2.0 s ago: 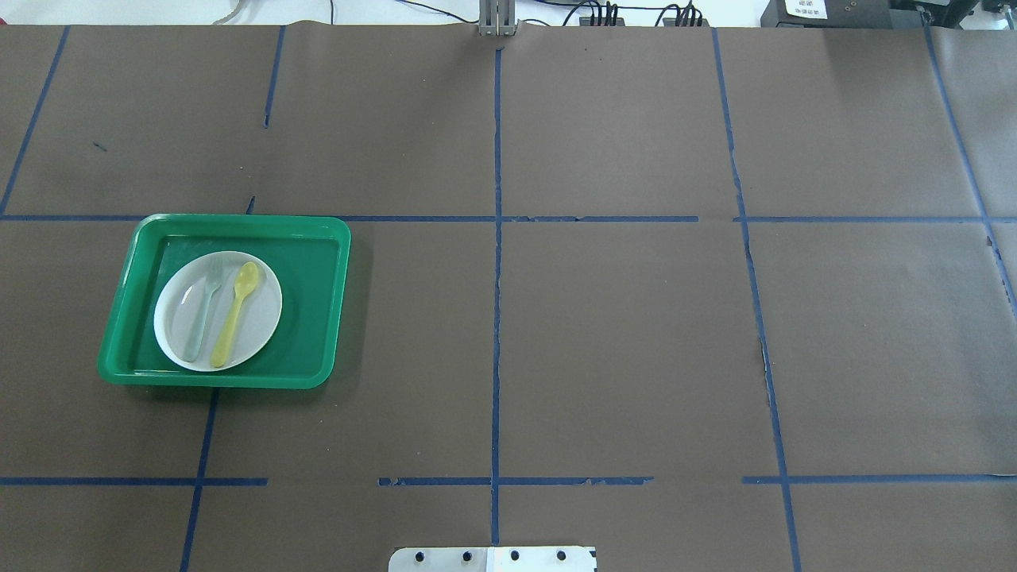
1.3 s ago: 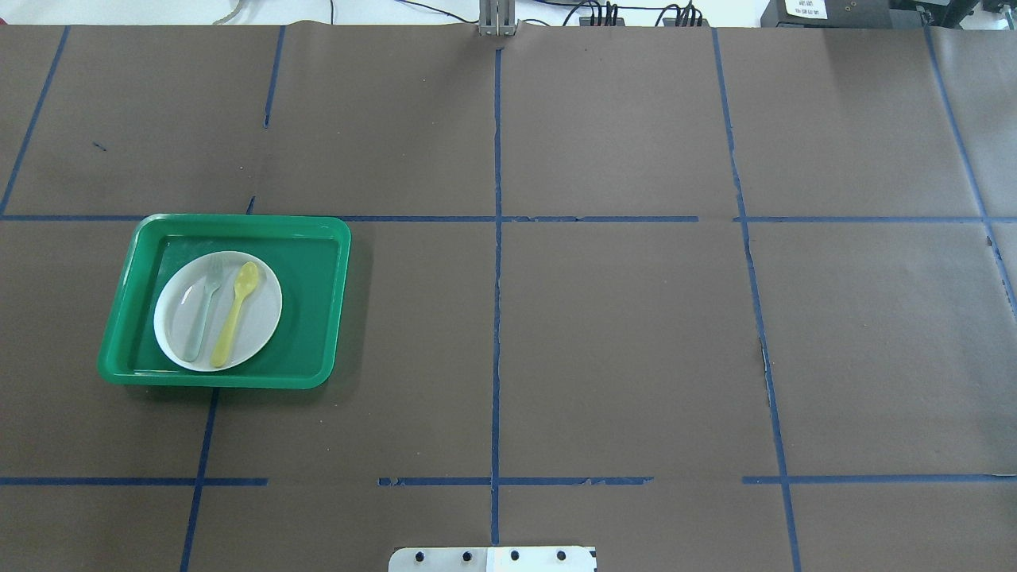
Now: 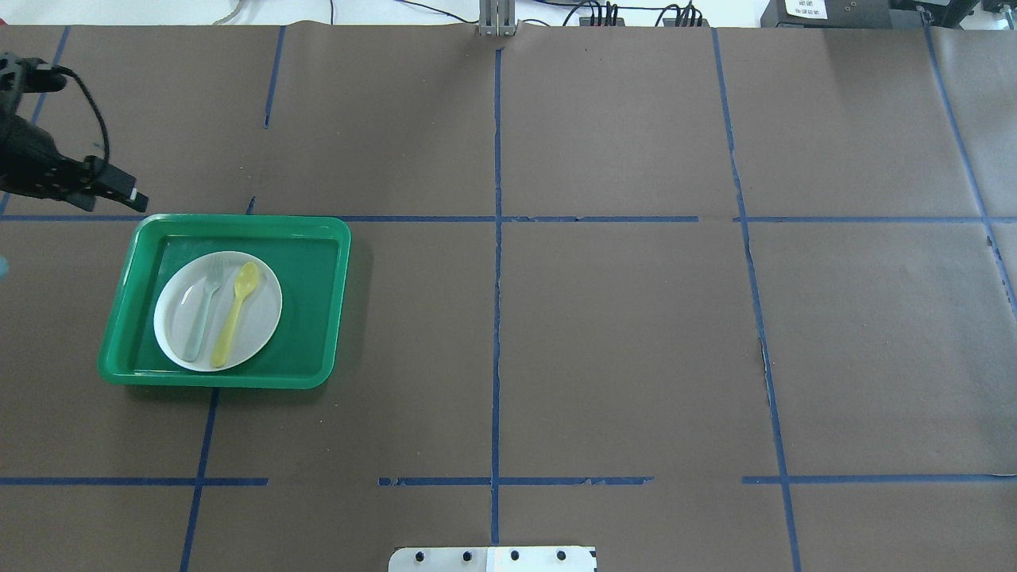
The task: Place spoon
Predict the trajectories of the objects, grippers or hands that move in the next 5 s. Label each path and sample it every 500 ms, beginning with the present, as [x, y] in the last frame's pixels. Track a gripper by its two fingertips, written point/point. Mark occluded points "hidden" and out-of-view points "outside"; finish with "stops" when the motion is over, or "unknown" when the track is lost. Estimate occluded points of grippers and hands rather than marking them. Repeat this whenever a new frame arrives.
yellow plastic spoon: [235, 313] [235, 313] [235, 313] [235, 313] [235, 313] [235, 313] [235, 313] [235, 313] [232, 313] [232, 313] [260, 308]
robot's left gripper: [86, 204]/[137, 207] [189, 260]/[228, 264] [214, 294]/[252, 301] [215, 300]/[253, 308] [214, 300]/[251, 309] [214, 302]/[249, 310] [221, 305]/[243, 310] [224, 308]/[240, 311] [227, 310]/[237, 312] [230, 311]/[240, 312] [267, 300]/[276, 300]

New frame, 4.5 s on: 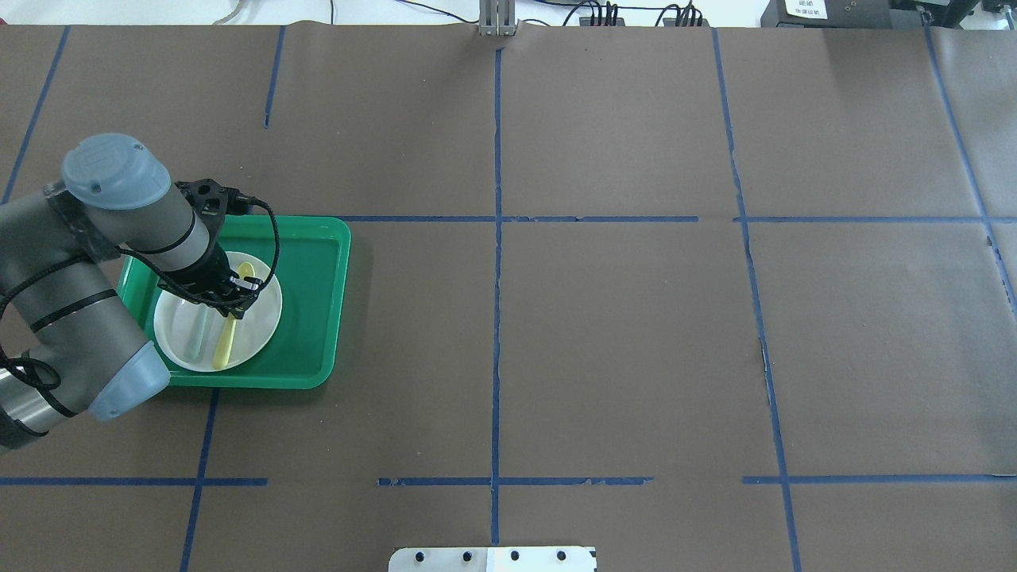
yellow plastic spoon: [232, 313] [262, 308] [291, 303] [304, 302] stops
robot's left gripper: [231, 310]/[241, 311] [268, 299]/[278, 300] [293, 300]/[302, 300] [300, 301]/[309, 302] [286, 292]/[320, 292] [210, 176]/[261, 165] [24, 113]/[84, 109] outside outside outside outside

